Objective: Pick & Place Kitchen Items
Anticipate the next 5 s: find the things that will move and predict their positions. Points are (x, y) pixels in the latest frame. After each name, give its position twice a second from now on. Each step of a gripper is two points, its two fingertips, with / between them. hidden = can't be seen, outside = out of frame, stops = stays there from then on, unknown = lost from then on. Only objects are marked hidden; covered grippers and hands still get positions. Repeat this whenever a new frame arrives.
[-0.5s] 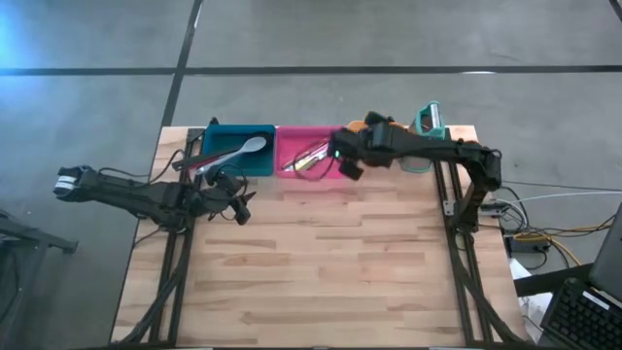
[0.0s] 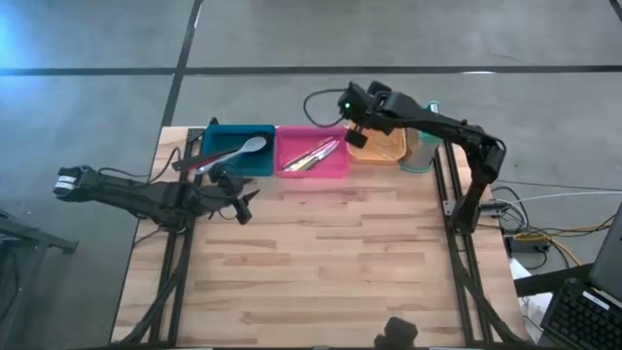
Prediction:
robot's right gripper: (361, 114)/(361, 114) (365, 116)/(365, 116) (363, 123)/(363, 123) (359, 133)/(359, 133) (359, 127)/(359, 126) (354, 127)/(359, 119) (358, 143)/(361, 135) (383, 178)/(383, 171) (388, 194)/(388, 185) (385, 208)/(385, 201) (385, 208)/(384, 202)

